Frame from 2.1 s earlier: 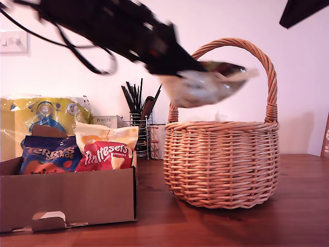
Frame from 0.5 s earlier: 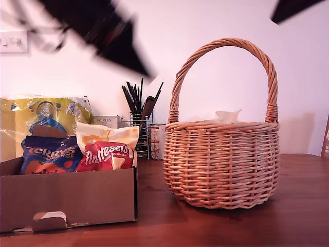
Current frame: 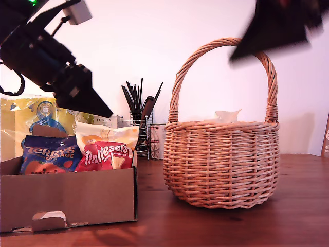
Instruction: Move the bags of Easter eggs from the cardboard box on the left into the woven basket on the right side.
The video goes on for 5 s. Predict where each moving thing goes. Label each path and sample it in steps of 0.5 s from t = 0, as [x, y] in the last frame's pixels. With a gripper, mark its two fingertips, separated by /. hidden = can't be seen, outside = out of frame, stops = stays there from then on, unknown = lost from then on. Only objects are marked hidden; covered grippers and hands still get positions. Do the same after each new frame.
red and cream Maltesers bag: [105, 157] [105, 157] [105, 157] [106, 160] [104, 164] [101, 165] [94, 153] [109, 120] [142, 77] [178, 59] [217, 79]
left gripper: [110, 117]/[113, 114] [124, 162]/[120, 138] [123, 164]/[117, 135] [116, 170]/[116, 147] [111, 173]/[115, 158] [109, 172]/[111, 164] [108, 159]/[109, 154] [128, 122]/[128, 118] [160, 74]/[160, 69] [195, 54]/[194, 49] [233, 76]/[232, 71]
right gripper: [232, 62]/[229, 59] [223, 59]/[218, 53] [224, 61]/[219, 55] [225, 62]/[220, 55] [225, 62]/[220, 55] [225, 62]/[220, 55] [225, 62]/[220, 55] [238, 54]/[233, 47] [261, 40]/[256, 34] [275, 34]/[271, 28] [277, 37]/[273, 31]

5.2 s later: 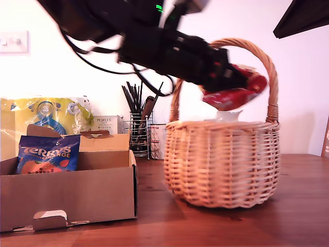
red and cream Maltesers bag: [233, 87] [229, 109] [228, 112] [229, 114] [228, 112] [226, 111] [226, 111] [226, 111] [226, 111] [231, 113] [240, 116]
left gripper: [248, 84]/[248, 80] [246, 111]/[248, 106] [241, 113]/[251, 108] [228, 106]/[253, 107] [226, 84]/[249, 81] [219, 78]/[230, 74] [205, 93]/[208, 90] [179, 103]/[183, 100] [111, 88]/[114, 85] [57, 146]/[60, 139] [54, 174]/[57, 154]
right gripper: [278, 39]/[273, 32] [279, 38]/[274, 32] [280, 37]/[275, 30] [280, 37]/[275, 30] [280, 37]/[275, 30] [272, 39]/[267, 32] [256, 46]/[251, 41] [239, 58]/[235, 53] [248, 29]/[243, 21] [234, 29]/[229, 20] [228, 36]/[223, 27]

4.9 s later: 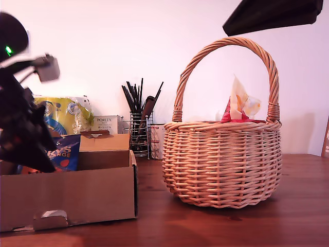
red and cream Maltesers bag: [240, 116] [240, 116] [240, 116] [240, 116] [240, 116] [240, 116] [240, 116] [239, 116] [238, 118] [237, 123] [238, 124]
blue Terry's chocolate orange bag: [47, 166] [48, 169] [49, 170] [44, 166] [57, 138] [84, 97] [147, 51] [206, 67] [216, 92] [211, 109] [209, 111]
cardboard box: [67, 180] [66, 179] [65, 179] [61, 179] stops
left gripper: [54, 171]/[57, 150] [51, 185]/[57, 170] [50, 183]/[54, 174] [43, 179]/[47, 172] [57, 149]/[59, 143] [85, 104]/[86, 99] [155, 61]/[155, 56] [215, 79]/[215, 74] [224, 107]/[224, 103] [221, 120]/[221, 116] [202, 87]/[204, 83]
right gripper: [228, 36]/[223, 27] [229, 37]/[224, 28] [230, 37]/[224, 29] [229, 37]/[224, 28] [233, 41]/[228, 33] [239, 50]/[234, 43] [250, 52]/[245, 45] [255, 52]/[250, 46] [258, 55]/[252, 47] [258, 55]/[252, 48] [254, 48]/[249, 43]

